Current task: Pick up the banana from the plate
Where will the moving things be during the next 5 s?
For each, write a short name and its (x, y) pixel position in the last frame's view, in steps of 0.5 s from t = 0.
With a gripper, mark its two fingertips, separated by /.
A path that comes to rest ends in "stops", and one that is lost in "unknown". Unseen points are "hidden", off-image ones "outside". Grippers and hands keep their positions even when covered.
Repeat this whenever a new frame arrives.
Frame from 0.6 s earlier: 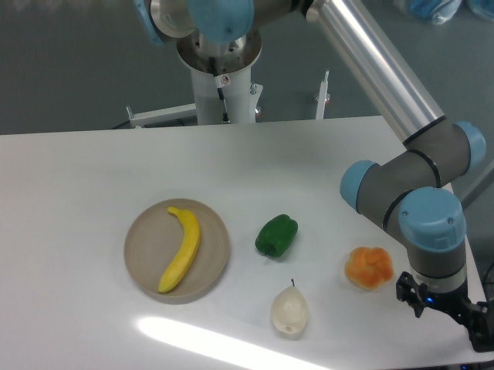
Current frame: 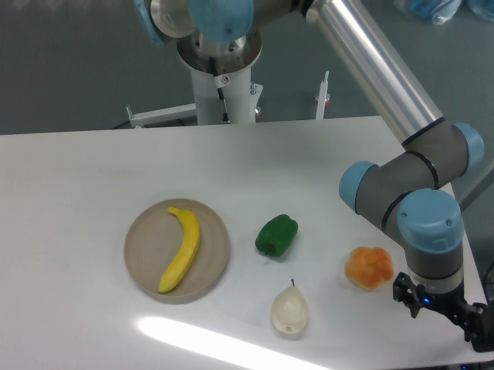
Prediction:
yellow banana: (184, 250) (184, 250) (184, 250) (184, 250) (184, 250) (184, 250) (184, 250) (184, 250) (179, 251) (189, 254) (263, 246)
gripper: (471, 339)/(421, 317) (452, 337)/(402, 317) (405, 288)/(350, 280) (280, 235)/(233, 231) (214, 234)/(172, 227) (205, 242)/(166, 234) (202, 246)/(164, 237) (198, 248)/(171, 242) (194, 248)/(176, 244) (199, 254)/(183, 250) (273, 247)/(256, 241)

